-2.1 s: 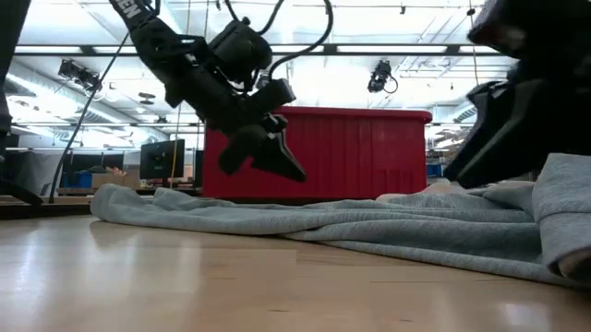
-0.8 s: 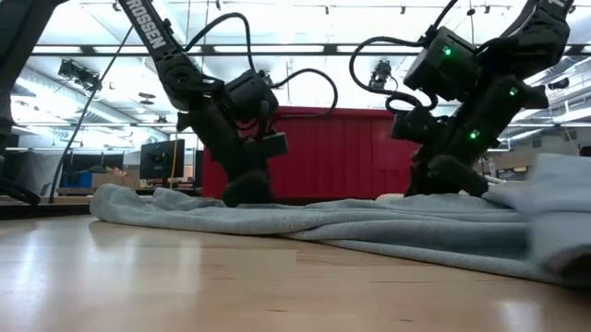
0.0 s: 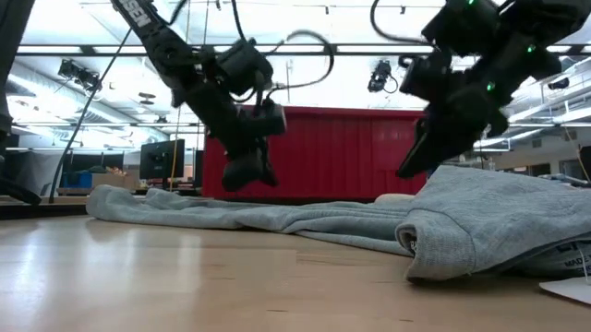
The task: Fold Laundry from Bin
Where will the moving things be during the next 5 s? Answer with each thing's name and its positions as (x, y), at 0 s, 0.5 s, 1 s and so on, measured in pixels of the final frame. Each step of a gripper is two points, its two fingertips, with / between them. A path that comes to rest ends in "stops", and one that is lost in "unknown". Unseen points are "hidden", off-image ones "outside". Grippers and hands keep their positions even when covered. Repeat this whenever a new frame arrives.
gray sweatpants: (406, 223) (406, 223) (406, 223) (406, 223) (405, 223) (401, 221) (397, 220) (384, 218) (355, 214) (365, 217) (369, 219)
robot's left gripper: (277, 185)/(277, 186) (243, 205)/(243, 206) (247, 185)/(247, 186) (255, 203)/(254, 204) (252, 211)/(243, 216) (247, 213)/(247, 214) (245, 189)/(244, 190) (256, 175)/(256, 176) (258, 162)/(257, 165) (255, 156)/(251, 171) (268, 172)/(260, 178)
robot's right gripper: (401, 176)/(397, 176) (403, 191)/(399, 190) (400, 190)/(397, 189) (394, 184)/(391, 183) (390, 180)/(388, 179) (390, 179)/(388, 178) (389, 179)/(387, 178) (390, 181)/(390, 180) (399, 190)/(398, 188) (406, 176)/(403, 178) (470, 168)/(452, 172)

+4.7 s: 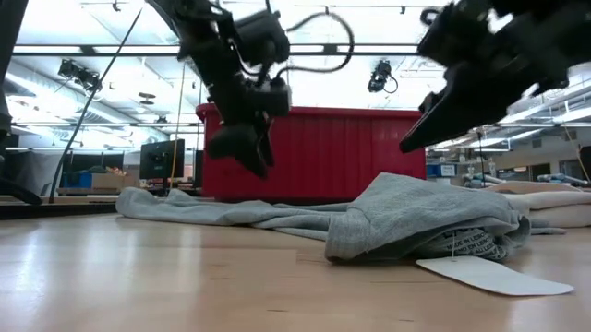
gray sweatpants: (369, 219) (369, 219) (368, 219) (382, 219) (413, 220) (416, 221) (414, 223) (413, 224) (437, 210) (461, 204) (451, 227)
robot's left gripper: (272, 165)/(265, 178) (252, 175)/(243, 179) (246, 168)/(237, 178) (235, 209)/(232, 223) (238, 215)/(231, 227) (238, 216)/(230, 230) (233, 218)/(223, 232) (232, 218)/(222, 232) (232, 218)/(220, 232) (229, 218)/(217, 232) (212, 219)/(197, 232)
robot's right gripper: (410, 144)/(402, 150) (511, 205)/(492, 194) (497, 226)/(486, 208) (550, 249)/(548, 247) outside outside (471, 186)/(435, 172) (453, 261)/(420, 232) outside outside outside

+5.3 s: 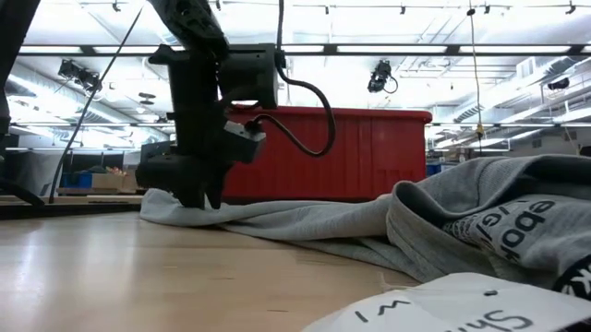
gray sweatpants: (450, 227) (450, 227) (456, 227) (460, 227) (462, 227) (464, 225) (473, 218) (472, 222) (471, 226) stops
robot's left gripper: (214, 211)/(196, 225) (211, 204)/(195, 217) (210, 203)/(195, 216) (210, 202)/(194, 216) (214, 203)/(199, 216) (212, 204)/(198, 217) (209, 205)/(195, 218) (215, 200)/(202, 214) (209, 178)/(190, 194) (206, 175)/(193, 190) (177, 170)/(190, 168)
robot's right gripper: outside outside outside outside outside outside outside outside outside/(580, 108) (562, 32)/(528, 62) (489, 121)/(479, 131)

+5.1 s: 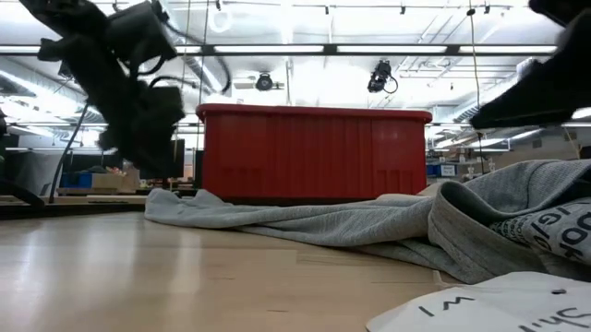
gray sweatpants: (471, 227) (471, 227) (471, 227) (470, 226) (467, 226) (460, 224) (456, 223) (452, 224) (451, 225) (451, 225) (383, 201)
robot's left gripper: (161, 179)/(177, 178) (128, 190)/(150, 194) (144, 210)/(168, 205) (161, 208)/(176, 205) (204, 184)/(204, 184) (202, 179)/(202, 179) (197, 180)/(196, 180) (153, 209)/(151, 209) (143, 210)/(142, 209) (144, 205)/(143, 204) (172, 107)/(171, 107)
robot's right gripper: (471, 118)/(463, 126) (395, 139)/(389, 139) (404, 96)/(396, 102) (406, 98)/(398, 104) (377, 95)/(372, 101) (278, 163)/(278, 165) (235, 191)/(241, 193) (220, 201)/(230, 201) (204, 217)/(212, 215) (212, 197)/(213, 196) (226, 114)/(226, 114)

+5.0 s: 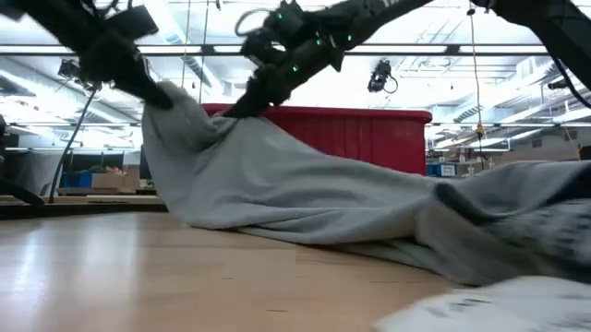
gray sweatpants: (383, 201) (271, 193) (289, 194) (307, 194) (321, 190) (326, 205) (326, 208) (326, 208) (334, 209) (357, 210) (358, 210)
robot's left gripper: (172, 107)/(171, 107) (158, 69)/(158, 69) (222, 58)/(222, 58) (268, 81)/(267, 81) (269, 74)/(268, 73) (277, 180)/(266, 179) (274, 84)/(249, 61) (264, 204)/(265, 212) (263, 213)/(270, 220) (261, 213)/(265, 221) (239, 203)/(231, 207)
robot's right gripper: (226, 114)/(226, 114) (218, 69)/(218, 69) (286, 111)/(286, 111) (335, 118)/(334, 119) (388, 133)/(385, 134) (468, 187)/(443, 194) (396, 165)/(381, 165) (351, 167)/(347, 169) (412, 208)/(395, 207) (462, 175)/(435, 173) (361, 181)/(358, 180)

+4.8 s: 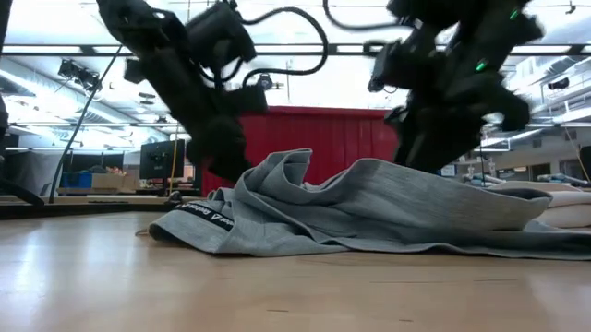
gray sweatpants: (358, 210) (358, 210) (358, 210) (358, 210) (358, 210) (358, 210) (358, 210) (358, 210) (358, 210) (358, 210) (330, 202)
robot's left gripper: (257, 193)/(257, 197) (285, 160)/(277, 167) (305, 129)/(305, 141) (323, 110)/(321, 121) (322, 113)/(320, 124) (321, 116)/(319, 126) (305, 149)/(304, 156) (287, 173)/(282, 183) (296, 177)/(282, 192) (309, 187)/(295, 201) (300, 126)/(300, 126)
robot's right gripper: (400, 190)/(389, 187) (346, 113)/(348, 117) (338, 75)/(342, 86) outside/(319, 2) outside (314, 50)/(318, 63) (366, 61)/(366, 67) (362, 128)/(362, 130) (366, 138)/(366, 140) (368, 135)/(368, 138) (377, 137)/(375, 140)

